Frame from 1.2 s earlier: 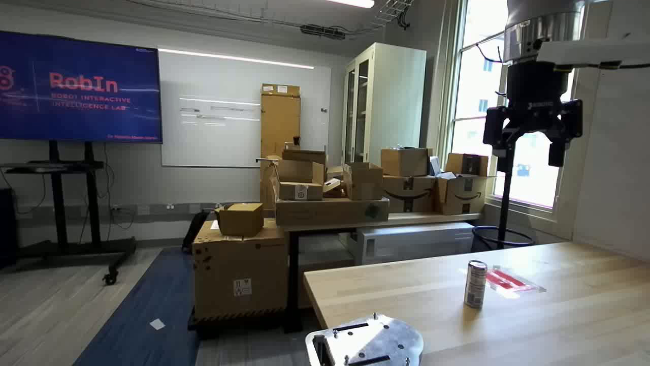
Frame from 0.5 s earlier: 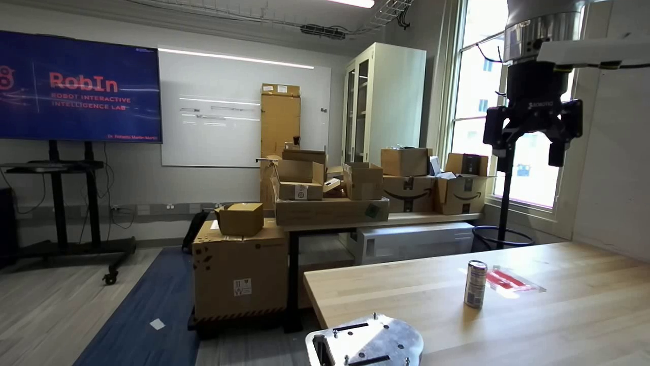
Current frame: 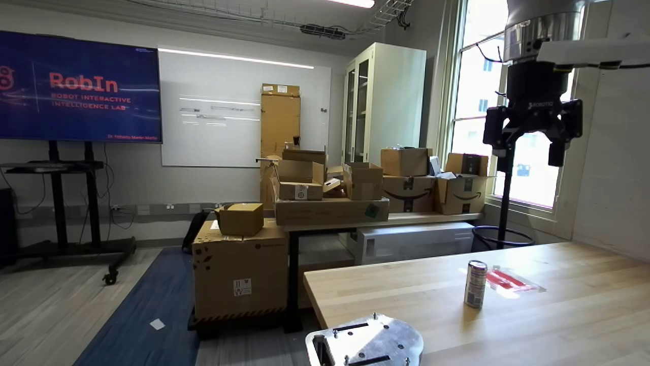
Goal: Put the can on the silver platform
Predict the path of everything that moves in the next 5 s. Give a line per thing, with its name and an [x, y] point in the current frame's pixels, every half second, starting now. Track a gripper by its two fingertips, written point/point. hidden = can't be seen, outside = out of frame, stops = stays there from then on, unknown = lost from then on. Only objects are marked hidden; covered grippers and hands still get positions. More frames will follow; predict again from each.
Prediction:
slim silver can: [475, 285] [475, 285] [475, 285] [475, 285] [475, 285] [475, 285] [475, 285] [475, 285] [475, 285] [476, 284] [471, 269]
gripper: [551, 165]/[506, 171] [532, 161]/[490, 162] [524, 175]/[485, 175] [520, 201]/[484, 199] [502, 228]/[470, 225] [496, 242]/[465, 239] [493, 254]/[464, 252] [497, 266]/[467, 264] [497, 272]/[467, 270] [490, 276]/[472, 276] [486, 268]/[469, 267]

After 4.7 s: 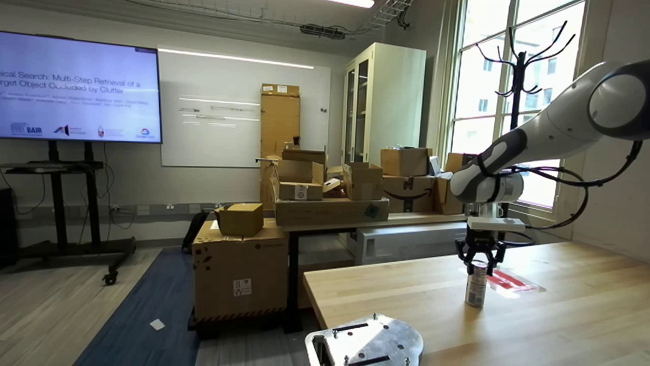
slim silver can: [476, 284] [467, 257] [419, 254] [385, 271] [382, 294] [379, 305] [378, 311] stops
gripper: [489, 276]/[471, 275] [481, 250]/[463, 249] [437, 234]/[420, 234] [395, 256]/[380, 260] [394, 278]/[380, 286] [390, 288]/[376, 296] [388, 293]/[375, 301] [391, 291]/[371, 302] [388, 251]/[365, 262] [441, 223]/[414, 226] [483, 227]/[454, 228]

